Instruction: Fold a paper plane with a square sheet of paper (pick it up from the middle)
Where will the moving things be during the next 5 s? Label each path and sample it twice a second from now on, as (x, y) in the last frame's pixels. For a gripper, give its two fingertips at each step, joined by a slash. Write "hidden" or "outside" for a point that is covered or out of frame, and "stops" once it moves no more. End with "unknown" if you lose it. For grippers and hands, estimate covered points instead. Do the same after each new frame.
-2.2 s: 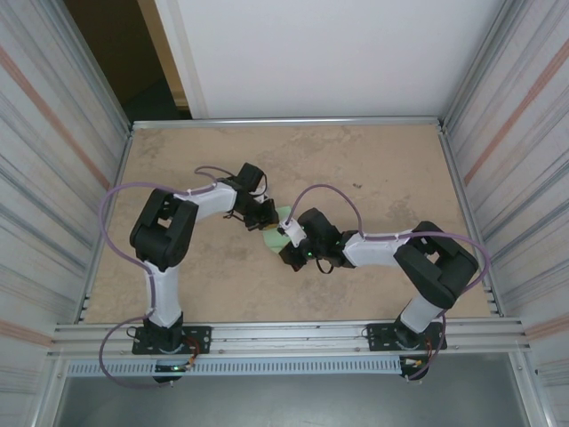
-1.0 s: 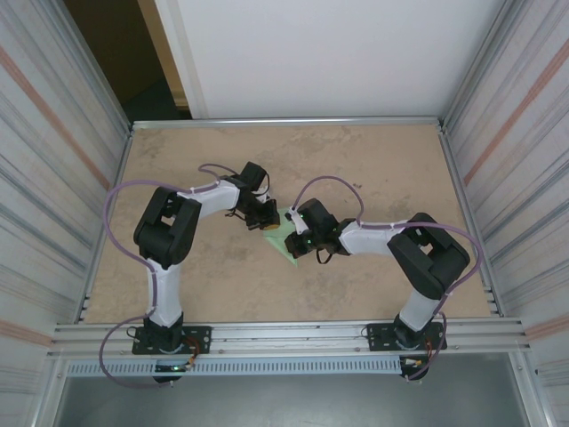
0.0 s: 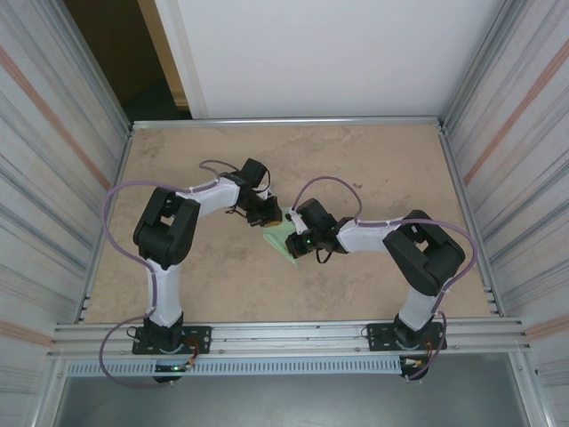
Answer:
robot's left gripper: (279, 223)/(281, 222) (279, 224)/(279, 224) (279, 224)/(279, 224) (279, 224)/(279, 224) (279, 224)/(279, 224) (279, 222)/(280, 221) (271, 225)/(273, 224) (282, 239)/(283, 238) stops

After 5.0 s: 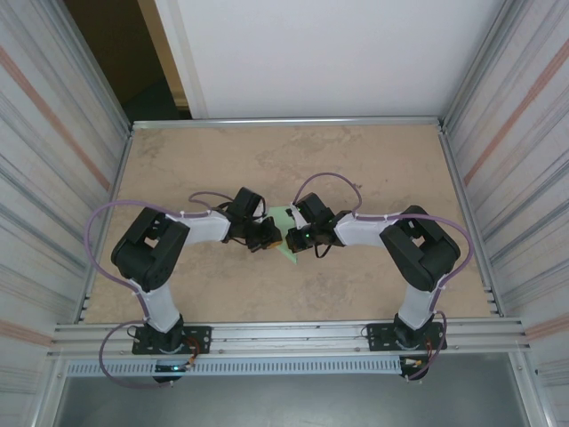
robot's right gripper: (289, 242)/(289, 242) (289, 242)/(290, 242) (288, 236)/(299, 235) (296, 226)/(303, 226) (286, 250)/(286, 250) (285, 249)/(285, 249) (287, 251)/(287, 251) (300, 262)/(300, 262) (290, 246)/(290, 246) (289, 250)/(290, 250) (289, 250)/(289, 250)

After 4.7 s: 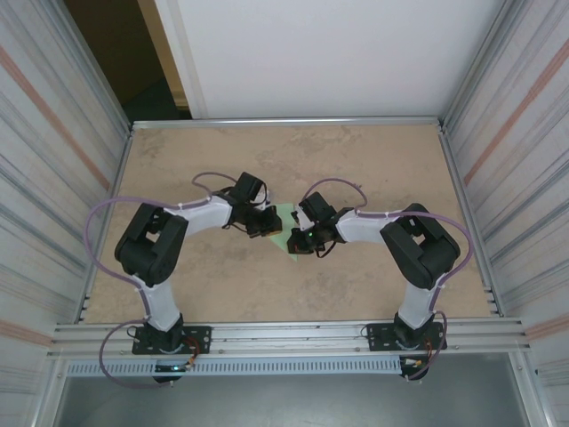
robot's left gripper: (281, 231)/(282, 230) (284, 242)/(285, 242) (277, 239)/(277, 239) (253, 224)/(253, 224) (249, 227)/(257, 221) (257, 231)/(264, 225) (261, 236)/(268, 230) (264, 237)/(270, 231) (265, 237)/(270, 232) (269, 233)/(274, 228) (272, 229)/(273, 228)
robot's right gripper: (289, 250)/(290, 250) (289, 250)/(289, 250) (288, 250)/(289, 250) (289, 249)/(290, 249) (286, 226)/(292, 228) stops

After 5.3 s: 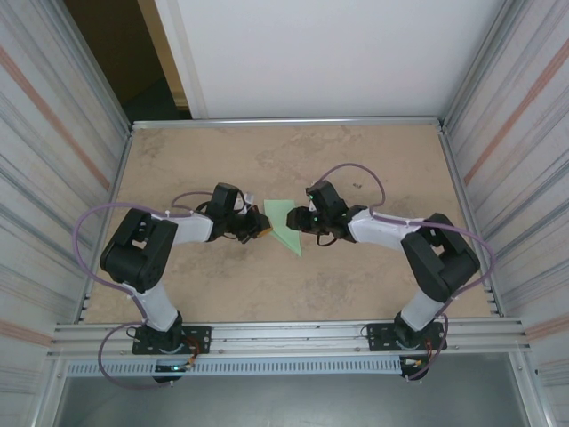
robot's left gripper: (272, 228)/(272, 228) (274, 222)/(274, 222) (272, 225)/(272, 225) (272, 224)/(273, 223) (256, 215)/(260, 210) (266, 230)/(268, 228) (273, 228)/(275, 226) stops
robot's right gripper: (289, 221)/(302, 223) (281, 239)/(292, 234) (284, 238)/(293, 233) (287, 237)/(292, 235) (288, 237)/(289, 236) (286, 236)/(286, 236) (286, 234)/(287, 234) (280, 239)/(287, 236) stops

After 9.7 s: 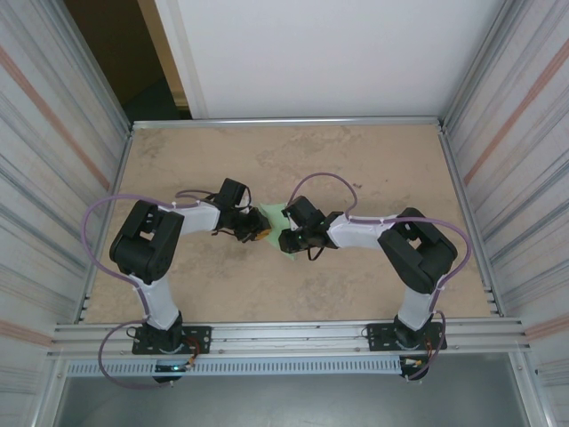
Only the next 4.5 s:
robot's left gripper: (268, 233)/(271, 231) (268, 233)/(271, 231) (268, 233)/(271, 231) (268, 233)/(271, 231) (268, 233)/(271, 231) (268, 233)/(271, 230) (269, 230)/(272, 227) (272, 227)/(276, 223) (277, 230)/(283, 226) (276, 233)/(285, 228)

